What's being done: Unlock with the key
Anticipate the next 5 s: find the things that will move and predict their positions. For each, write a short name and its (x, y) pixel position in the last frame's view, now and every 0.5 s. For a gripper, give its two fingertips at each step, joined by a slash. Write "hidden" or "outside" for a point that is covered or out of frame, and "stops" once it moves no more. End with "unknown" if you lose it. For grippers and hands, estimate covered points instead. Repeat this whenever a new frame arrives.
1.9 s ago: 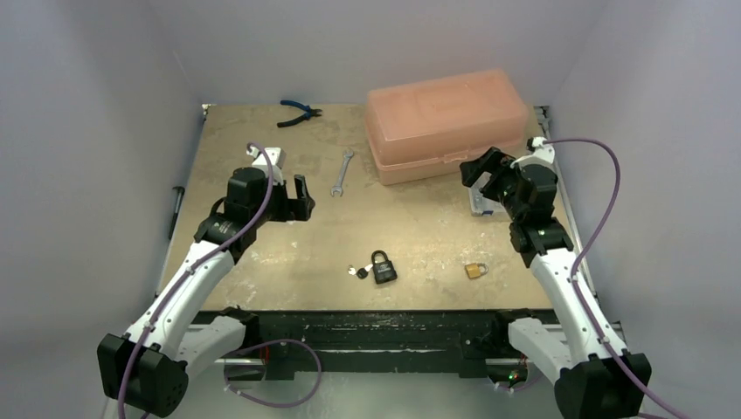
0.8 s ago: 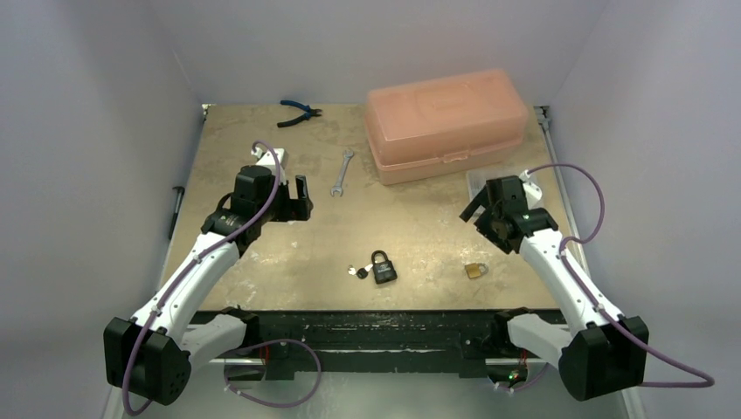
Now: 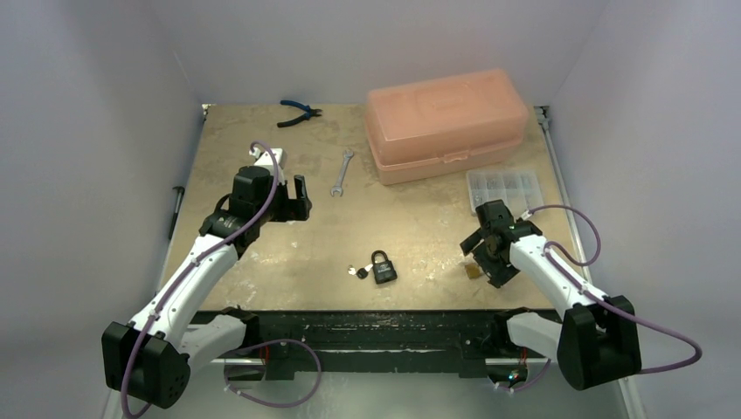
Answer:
brass padlock: (476, 271) (476, 271) (476, 271) (476, 271) (470, 267) (452, 254) (430, 236) stops
robot's left gripper: (280, 202)/(310, 204) (279, 203)/(309, 204) (278, 204)/(308, 205) (278, 203)/(308, 204) (276, 203)/(306, 204) (276, 203)/(306, 204) (276, 203)/(306, 204) (275, 203)/(305, 204) (304, 227)/(332, 229) (333, 255)/(349, 260) (343, 260)/(353, 263)
robot's right gripper: (468, 254)/(489, 279) (472, 259)/(489, 279) (472, 258)/(490, 278) (470, 258)/(486, 276) (470, 263)/(477, 271) (446, 248)/(456, 252) (426, 234)/(437, 235) (414, 232)/(441, 232) (414, 218)/(441, 219) (410, 218)/(436, 219) (409, 228)/(434, 229)

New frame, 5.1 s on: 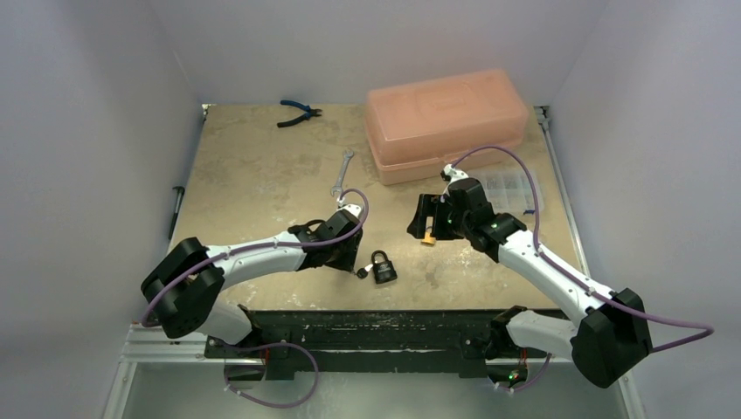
small silver key: (352, 270) (351, 273) (350, 266) (362, 242) (370, 231) (372, 229) (370, 228) (369, 228) (369, 228) (369, 229) (367, 239)
robot's left gripper: (344, 260)/(353, 263) (349, 266)/(350, 266) (350, 261)/(350, 261) (359, 239)/(359, 239) (367, 225)/(367, 225) (370, 225)/(370, 225) (369, 224)/(369, 224) (369, 225)/(369, 225) (367, 225)/(367, 225) (365, 226)/(365, 226) (344, 226)/(357, 226)
robot's right gripper: (409, 228)/(434, 229) (410, 230)/(434, 231) (408, 232)/(432, 232) (398, 236)/(413, 229) (394, 251)/(401, 233) (375, 257)/(383, 237) (369, 245)/(376, 231) (369, 236)/(371, 233) (369, 237)/(371, 233) (371, 236)/(371, 236) (367, 244)/(367, 244)

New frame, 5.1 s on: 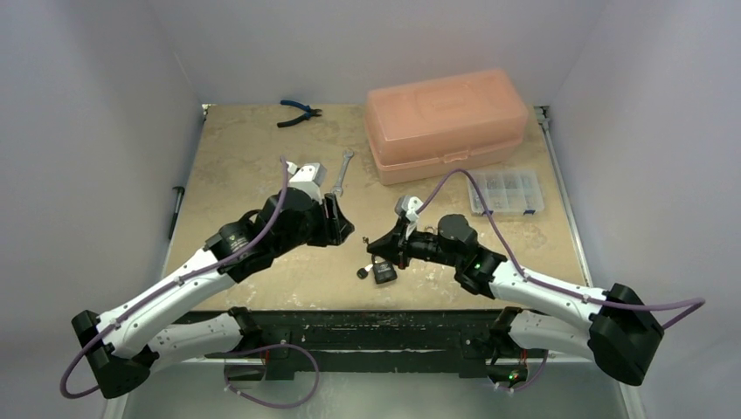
small silver key: (366, 241) (370, 244) (376, 262) (376, 267) (377, 269) (378, 269) (379, 269) (377, 263) (375, 257) (368, 253) (356, 256)
robot's left gripper: (339, 226)/(352, 227) (342, 236)/(357, 247) (363, 244)/(371, 257) (371, 254)/(375, 264) (375, 261)/(378, 267) (375, 260)/(378, 269) (377, 263)/(378, 268) (378, 266)/(378, 266) (373, 256)/(374, 256) (367, 248)/(367, 248) (351, 256)/(351, 256)
robot's right gripper: (368, 248)/(368, 248) (371, 248)/(371, 248) (381, 267)/(381, 267) (382, 271)/(382, 271) (382, 272)/(382, 272) (382, 273)/(382, 273) (382, 275)/(382, 275) (382, 272)/(383, 271) (389, 244)/(411, 230) (397, 231)/(430, 230) (415, 235)/(446, 240)

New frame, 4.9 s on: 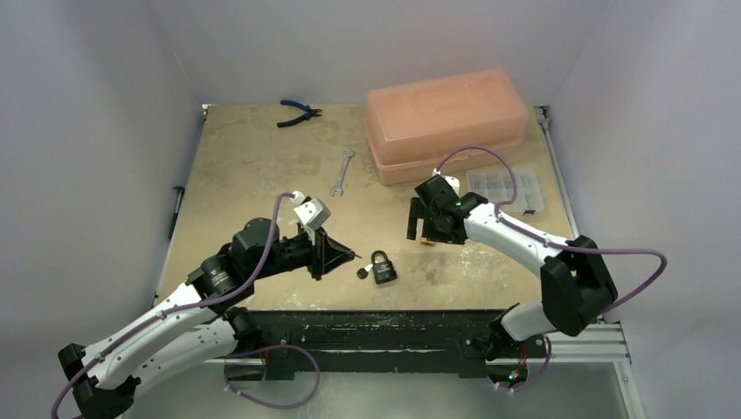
brass padlock: (428, 236) (428, 236) (428, 236) (428, 236) (428, 234) (429, 222) (435, 212) (441, 212) (439, 205) stops
small silver key: (357, 256) (349, 259) (347, 258) (347, 258) (346, 256) (348, 250) (352, 233) (354, 215) (369, 212) (383, 211) (398, 211)
robot's left gripper: (354, 254)/(354, 254) (345, 258)/(345, 258) (344, 257)/(344, 257) (343, 257)/(344, 257) (342, 255)/(342, 255) (343, 248)/(343, 248) (348, 232)/(348, 232) (348, 216)/(348, 216) (360, 212)/(360, 212) (378, 212)/(378, 212) (392, 215)/(392, 215)
robot's right gripper: (414, 235)/(446, 240) (417, 235)/(445, 240) (419, 235)/(439, 239) (423, 234)/(435, 236) (423, 234)/(436, 237) (423, 213)/(435, 217) (433, 200)/(441, 209) (442, 202)/(447, 214) (442, 195)/(445, 209) (437, 190)/(439, 204) (437, 198)/(437, 212)

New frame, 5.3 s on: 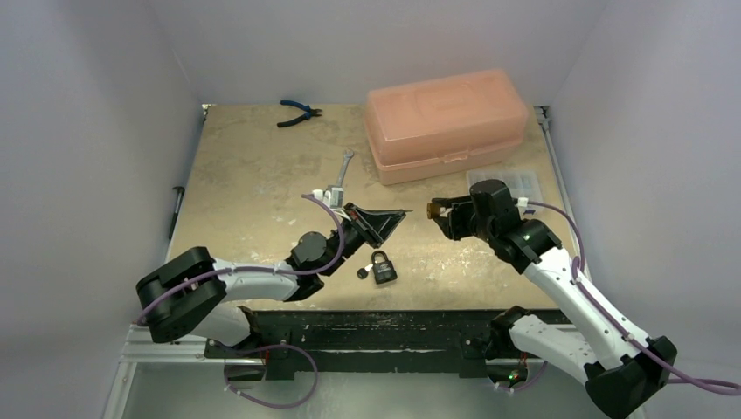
small silver key: (409, 211) (416, 211) (422, 212) (424, 212) stops
robot's left gripper: (403, 213)/(403, 213) (417, 214)/(417, 214) (420, 213)/(420, 213) (420, 214)/(420, 214) (421, 214)/(421, 214) stops

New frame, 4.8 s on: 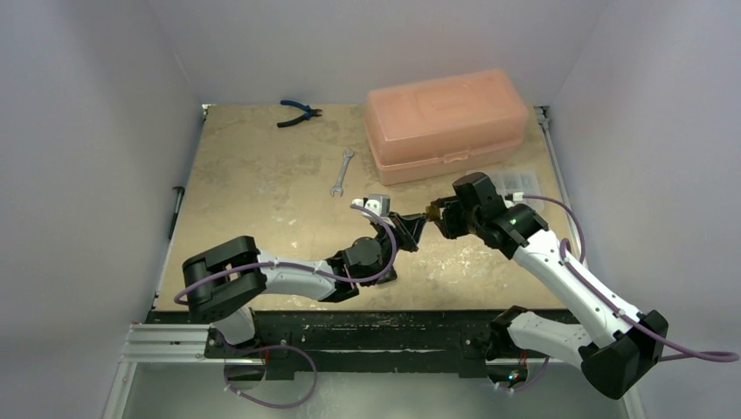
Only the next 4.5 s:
robot's left gripper: (426, 216)/(426, 216) (418, 216)/(431, 219) (401, 219)/(417, 225) (405, 223)/(413, 227) (420, 221)/(423, 223) (421, 217)/(424, 219) (426, 216)/(426, 216) (428, 216)/(428, 216) (427, 216)/(430, 217) (399, 213)/(411, 221)

